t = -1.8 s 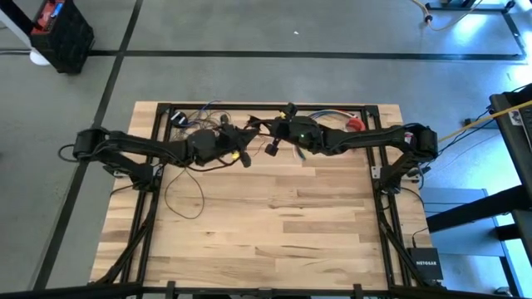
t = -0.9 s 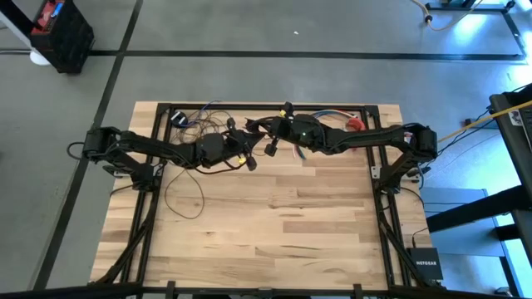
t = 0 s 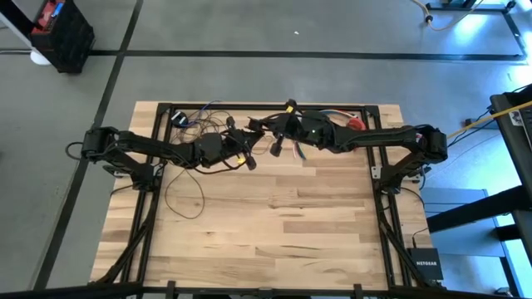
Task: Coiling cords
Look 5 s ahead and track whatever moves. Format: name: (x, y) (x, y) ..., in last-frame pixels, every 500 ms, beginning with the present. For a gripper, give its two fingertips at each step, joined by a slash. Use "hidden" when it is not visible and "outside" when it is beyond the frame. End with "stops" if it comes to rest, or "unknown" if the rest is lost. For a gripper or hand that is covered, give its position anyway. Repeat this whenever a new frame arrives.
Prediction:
robot's left gripper: (264, 134)/(264, 134) (264, 134)/(264, 134) (264, 136)/(264, 136) (264, 136)/(264, 136) (245, 123)/(245, 123) (225, 114)/(225, 114) (238, 126)/(238, 126) (257, 131)/(257, 131) stops
robot's right gripper: (260, 121)/(260, 120) (257, 116)/(257, 116) (255, 110)/(255, 110) (254, 104)/(254, 104) (260, 119)/(260, 118) (264, 126)/(264, 125) (258, 117)/(258, 117) (254, 118)/(254, 118) (251, 116)/(251, 115) (255, 116)/(255, 116) (269, 108)/(269, 108)

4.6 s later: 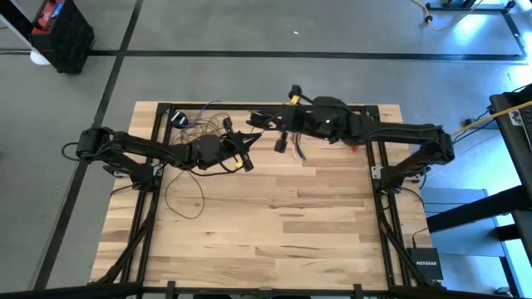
robot's left gripper: (260, 133)/(261, 134) (260, 133)/(260, 133) (246, 119)/(246, 119) (230, 116)/(230, 116) (243, 128)/(243, 128) (258, 135)/(258, 135) (260, 136)/(260, 136) (259, 139)/(259, 139) (257, 133)/(257, 133) (259, 136)/(259, 136) (262, 139)/(262, 139)
robot's right gripper: (258, 114)/(258, 114) (268, 111)/(268, 111) (273, 123)/(273, 123) (269, 124)/(269, 124) (258, 118)/(258, 118) (251, 122)/(251, 121) (251, 120)/(251, 120) (250, 124)/(250, 124) (251, 127)/(251, 127) (248, 129)/(248, 129) (246, 123)/(246, 123)

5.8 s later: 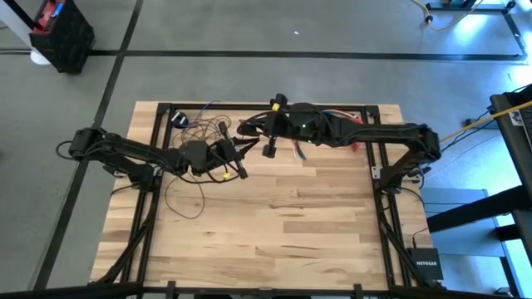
robot's left gripper: (260, 140)/(260, 140) (259, 141)/(259, 141) (257, 138)/(257, 138) (257, 139)/(259, 144) (254, 138)/(257, 150) (264, 139)/(266, 149) (265, 139)/(267, 147) (266, 138)/(266, 138) (265, 137)/(266, 144) (265, 134)/(267, 141) (262, 133)/(263, 133)
robot's right gripper: (249, 122)/(249, 122) (255, 112)/(255, 112) (271, 101)/(271, 101) (270, 104)/(270, 104) (270, 106)/(270, 106) (269, 108)/(269, 108) (269, 108)/(269, 108) (269, 108)/(269, 108) (269, 108)/(269, 108) (269, 108)/(269, 108) (269, 114)/(269, 114)

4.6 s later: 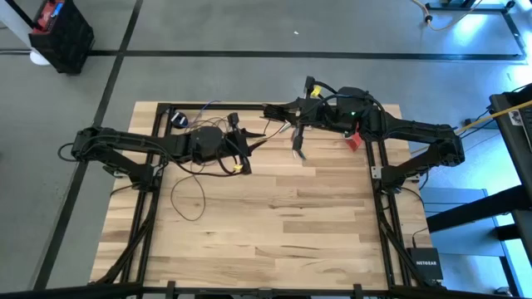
robot's left gripper: (265, 135)/(266, 140) (261, 131)/(261, 131) (247, 127)/(247, 127) (238, 124)/(238, 124) (237, 128)/(237, 128) (228, 114)/(228, 115) (234, 117)/(234, 117) (235, 127)/(235, 127) (233, 123)/(233, 123) (229, 115)/(229, 115) (244, 131)/(244, 131)
robot's right gripper: (269, 108)/(269, 108) (270, 117)/(270, 117) (275, 124)/(275, 124) (272, 127)/(272, 127) (266, 126)/(266, 126) (266, 133)/(266, 133) (257, 138)/(257, 138) (268, 122)/(268, 121) (263, 123)/(264, 123) (260, 131)/(260, 131) (264, 119)/(264, 119)

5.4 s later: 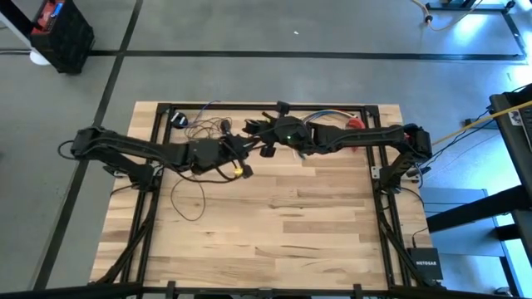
thin black cord: (207, 152) (209, 152) (211, 152) (216, 153) stops
robot's left gripper: (260, 138)/(260, 138) (264, 140)/(264, 141) (264, 139)/(264, 139) (267, 135)/(267, 135) (254, 134)/(255, 135) (251, 133)/(251, 134) (231, 117)/(231, 117) (227, 121)/(227, 121) (252, 134)/(253, 134) (261, 139)/(261, 139) (260, 141)/(260, 141)
robot's right gripper: (258, 120)/(258, 120) (256, 124)/(256, 123) (256, 123)/(256, 123) (252, 128)/(252, 127) (263, 132)/(263, 132) (282, 123)/(282, 123) (275, 138)/(275, 138) (267, 125)/(267, 125) (258, 120)/(258, 120) (255, 121)/(255, 121) (257, 117)/(257, 117)

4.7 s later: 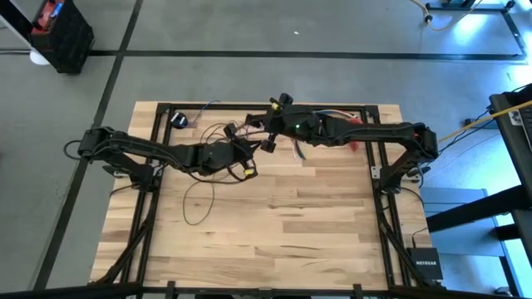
robot's left gripper: (261, 140)/(261, 140) (258, 142)/(258, 142) (244, 142)/(245, 144) (235, 144)/(238, 154) (243, 142)/(246, 152) (246, 150)/(248, 159) (246, 152)/(247, 159) (246, 151)/(247, 158) (247, 154)/(247, 154) stops
robot's right gripper: (255, 118)/(255, 118) (257, 118)/(257, 118) (259, 120)/(259, 120) (262, 132)/(262, 132) (257, 153)/(257, 152) (254, 158)/(254, 158) (253, 153)/(253, 153) (252, 156)/(252, 155) stops

